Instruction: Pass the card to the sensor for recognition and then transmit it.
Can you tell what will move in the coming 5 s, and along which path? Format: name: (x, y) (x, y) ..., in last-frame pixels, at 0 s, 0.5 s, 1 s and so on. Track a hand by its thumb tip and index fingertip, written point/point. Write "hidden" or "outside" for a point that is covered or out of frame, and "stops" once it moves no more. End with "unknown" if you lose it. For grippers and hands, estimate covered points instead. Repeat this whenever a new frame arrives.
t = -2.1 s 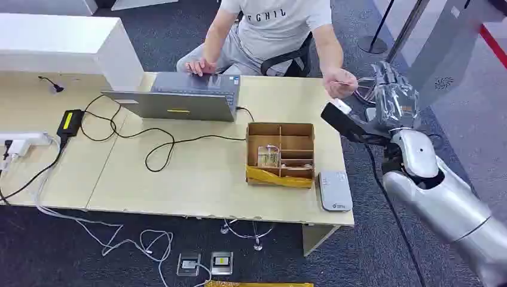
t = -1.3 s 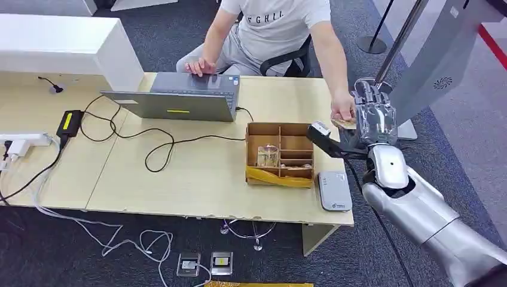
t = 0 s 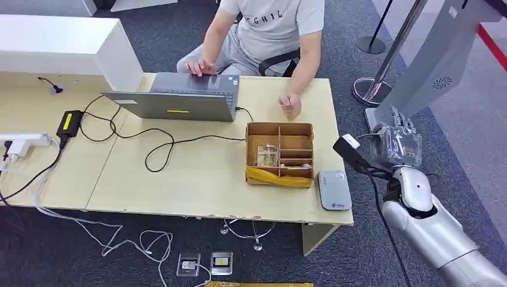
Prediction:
yellow patterned card: (368, 136) (358, 163) (356, 173) (352, 180) (346, 183) (347, 182) (358, 172) (368, 130) (348, 128) (328, 126) (322, 120)
robot hand: (372, 140)/(378, 129) (363, 167)/(367, 155) (357, 176)/(363, 165) (352, 183)/(357, 172) (347, 186)/(349, 175) (348, 186)/(350, 174) (362, 176)/(364, 164) (372, 135)/(375, 121) (351, 134)/(351, 120) (330, 133)/(326, 118) (321, 132)/(325, 110)
human hand on the right: (281, 100)/(284, 106) (276, 98)/(278, 104) (276, 99)/(278, 105) (276, 100)/(278, 106) (276, 101)/(278, 107) (276, 100)/(278, 106) (276, 96)/(277, 102) (286, 96)/(287, 102) (304, 105)/(297, 111) (322, 113)/(307, 120) (319, 112)/(305, 113)

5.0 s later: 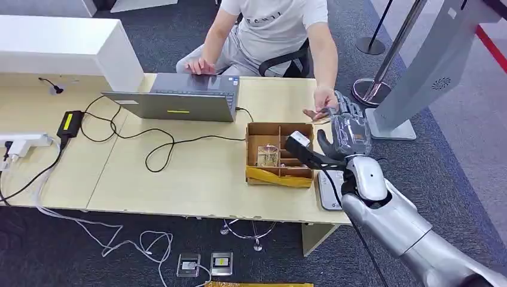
yellow patterned card: (322, 120) (283, 90) (273, 95) (270, 101) (271, 98) (272, 97) hidden hidden hidden hidden hidden
robot hand: (320, 132)/(325, 109) (316, 141)/(328, 98) (329, 153)/(342, 109) (339, 166)/(351, 121) (327, 178)/(340, 134) (309, 187)/(323, 146) (295, 189)/(307, 145) (290, 186)/(300, 143) (283, 184)/(289, 141) (282, 184)/(286, 143) (288, 180)/(293, 138)
human hand on the left: (204, 64)/(198, 74) (204, 64)/(198, 74) (204, 65)/(198, 74) (204, 65)/(198, 74) (203, 65)/(198, 74) (206, 68)/(200, 76) (212, 72)/(203, 80) stops
human hand on the right: (319, 112)/(305, 113) (275, 85)/(278, 91) (265, 91)/(271, 97) (261, 97)/(266, 103) (259, 93)/(262, 99) stops

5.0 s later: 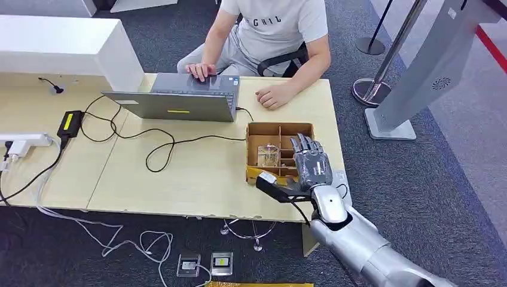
robot hand: (288, 180)/(292, 139) (299, 174)/(305, 131) (295, 176)/(300, 135) (297, 173)/(301, 143) (298, 171)/(301, 151) (298, 169)/(301, 156) (297, 169)/(300, 156) (296, 174)/(299, 150) (295, 181)/(299, 142) (295, 182)/(298, 142) (290, 184)/(292, 143)

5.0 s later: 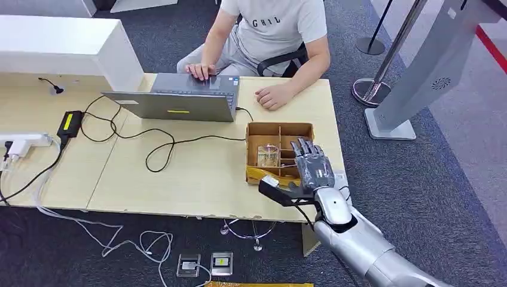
brown card: (294, 166) (294, 166) (294, 166) (293, 165) (292, 164) (292, 164) (292, 164) (292, 163) (296, 127) (289, 127) (283, 126)
robot hand: (290, 184)/(292, 143) (289, 182)/(291, 143) (288, 180)/(289, 143) (288, 176)/(289, 150) (289, 172)/(290, 156) (289, 170)/(290, 159) (289, 170)/(290, 159) (290, 169)/(291, 159) (298, 132)/(296, 118) (291, 132)/(289, 117) (286, 130)/(282, 116)
human hand on the right: (255, 93)/(258, 101) (255, 93)/(258, 101) (255, 93)/(258, 101) (255, 93)/(258, 101) (255, 93)/(258, 101) (255, 93)/(258, 101) (255, 93)/(258, 101) (256, 93)/(258, 101) (257, 89)/(258, 97) (277, 82)/(281, 89) (278, 100)/(284, 105)

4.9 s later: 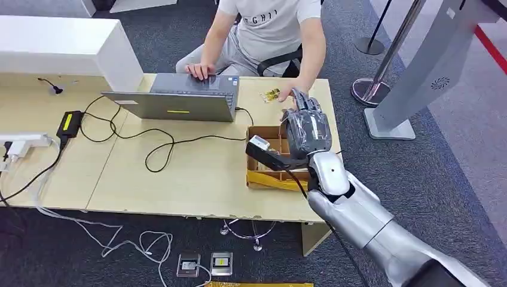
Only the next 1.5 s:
brown card: (285, 127) (276, 121) (294, 120) (288, 89)
robot hand: (288, 131)/(284, 117) (280, 124)/(276, 111) (299, 125)/(298, 110) (298, 131)/(313, 94)
human hand on the right: (280, 99)/(288, 103) (272, 103)/(266, 112) (292, 107)/(282, 114) (285, 91)/(288, 91)

